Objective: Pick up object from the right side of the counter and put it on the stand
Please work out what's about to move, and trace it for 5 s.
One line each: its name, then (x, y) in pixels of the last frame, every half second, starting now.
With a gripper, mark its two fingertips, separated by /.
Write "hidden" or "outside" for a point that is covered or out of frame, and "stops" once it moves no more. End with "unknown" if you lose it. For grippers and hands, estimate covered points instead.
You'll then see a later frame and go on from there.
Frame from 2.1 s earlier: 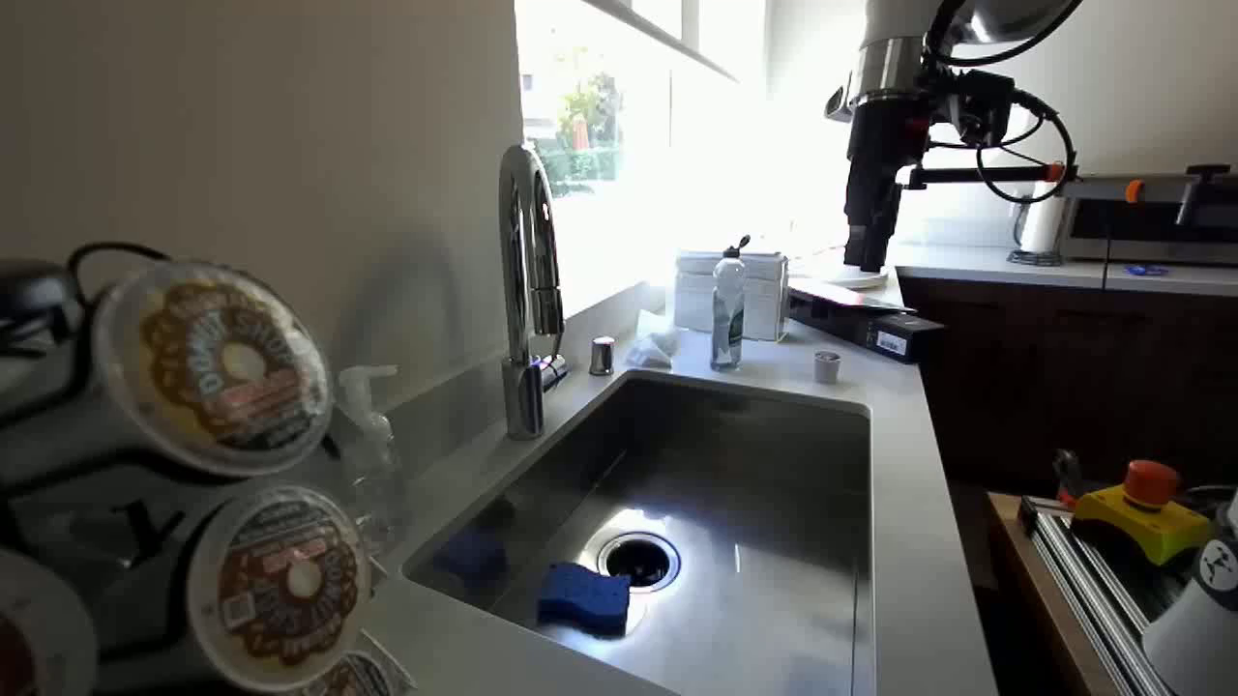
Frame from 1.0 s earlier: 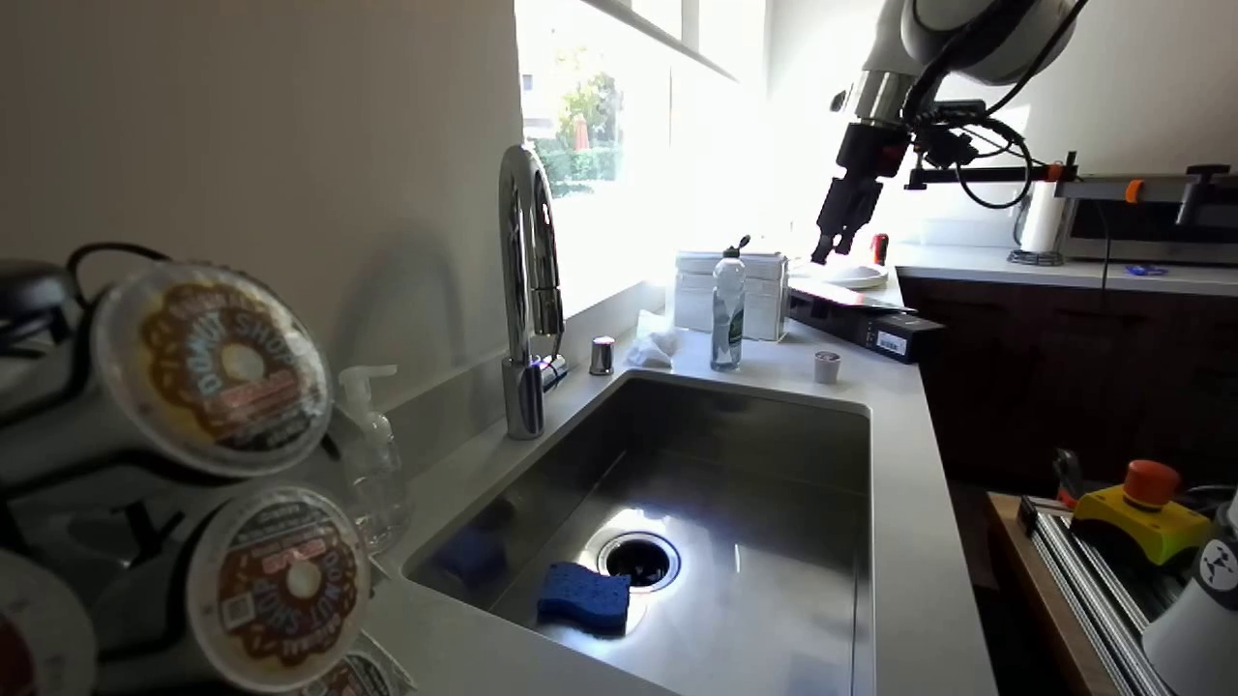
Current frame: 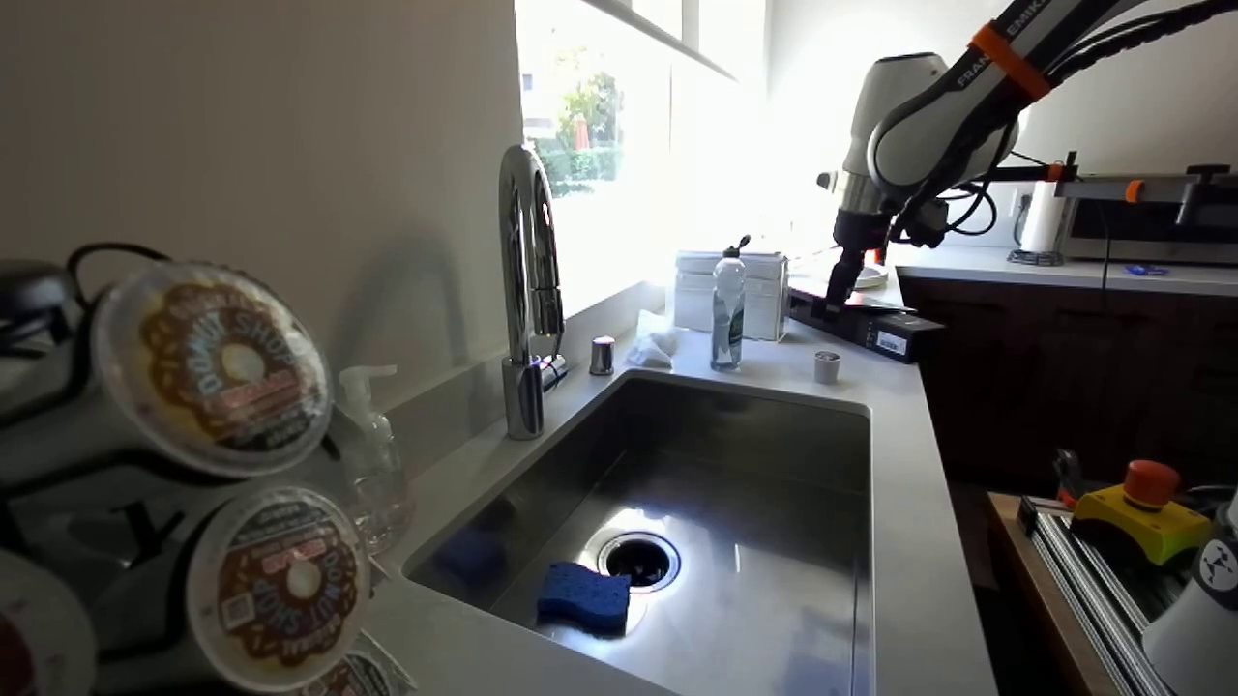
gripper: (842, 298)/(830, 322) (843, 301)/(832, 327) (845, 311)/(839, 341) (839, 327)/(834, 359) (835, 342)/(830, 368) (835, 346)/(831, 368) (834, 349)/(831, 369) (833, 352)/(830, 368) (831, 353)/(828, 366) (824, 355)/(823, 364) (820, 357)/(820, 360)

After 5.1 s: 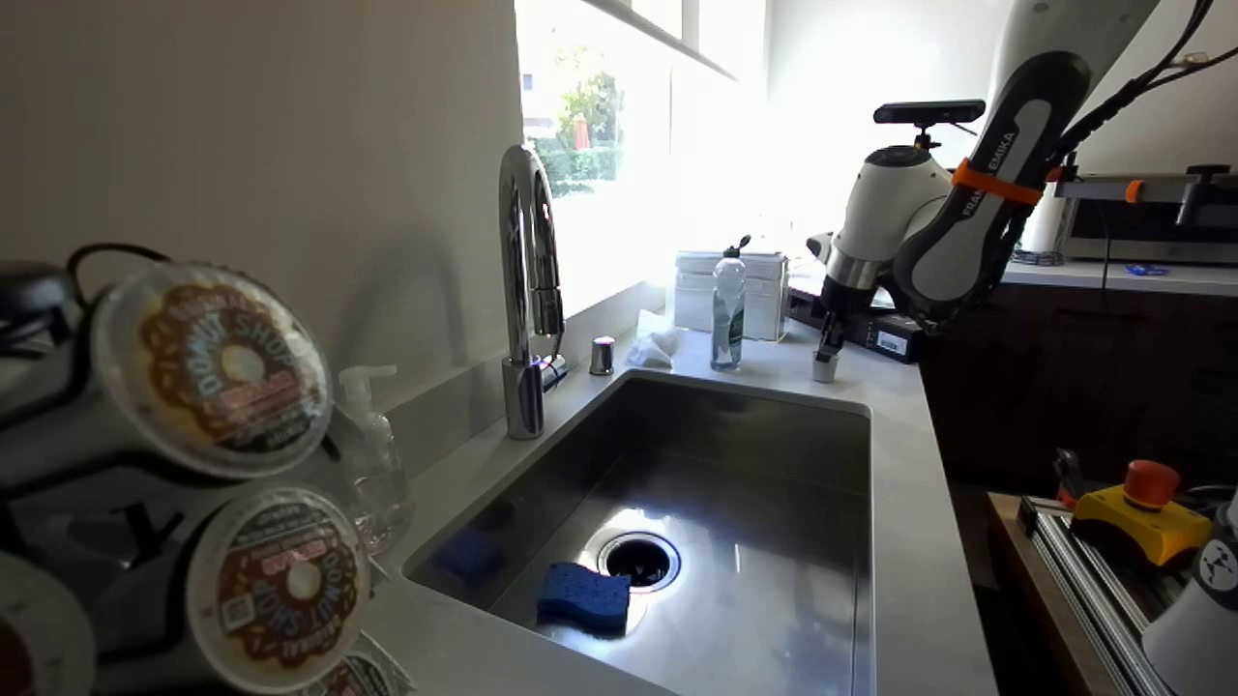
small white coffee pod: (824, 367) (824, 366) (818, 369) (807, 354) (782, 332) (771, 298) (761, 283) (734, 289) (714, 320) (709, 367) (670, 378)
gripper: (820, 356)/(819, 359) (819, 356)/(819, 358) (815, 355)/(814, 357) (807, 343)/(806, 345) (772, 319)/(772, 320) (777, 280)/(777, 281) (767, 259)/(767, 260) (740, 268)/(741, 269) (718, 290)/(719, 290) (714, 341)/(716, 342) (714, 349)/(717, 350)

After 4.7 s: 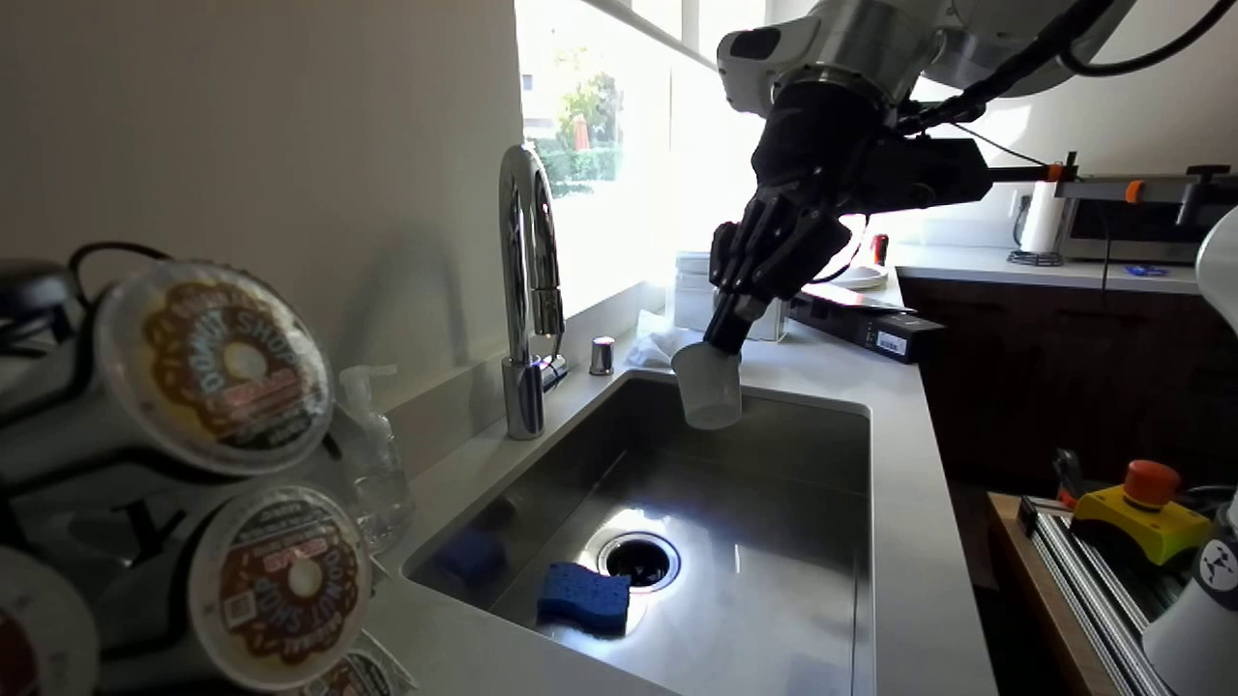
small white coffee pod: (708, 385) (651, 375) (593, 366) (513, 349) (389, 317) (374, 305) (336, 260) (293, 236) (254, 236) (230, 245) (217, 247)
gripper: (714, 350)/(717, 351) (713, 347)/(716, 347) (647, 331)/(650, 332) (530, 304)/(533, 305) (413, 265)/(415, 266) (400, 261)/(402, 262) (360, 196)/(361, 196) (319, 185)/(319, 184) (278, 183)/(277, 182) (254, 199)/(252, 197) (239, 201)/(237, 199)

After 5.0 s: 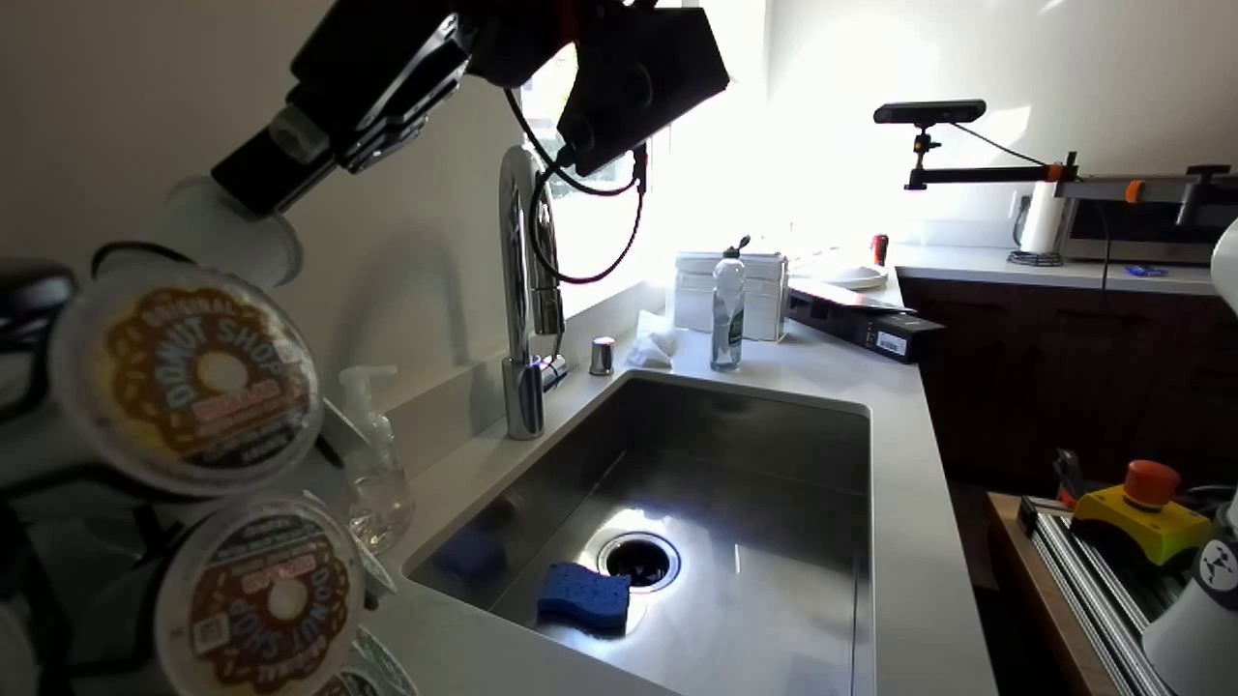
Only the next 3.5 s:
small white coffee pod: (217, 247) (204, 255) (194, 265) (185, 275) (176, 283) (169, 286) (162, 289) (154, 294)
gripper: (239, 201)/(237, 199) (224, 208)/(221, 205) (216, 223)/(213, 221) (207, 245)/(204, 242) (190, 251)/(186, 248) (183, 253)/(179, 249) (193, 268)/(167, 246) (227, 277)/(152, 206)

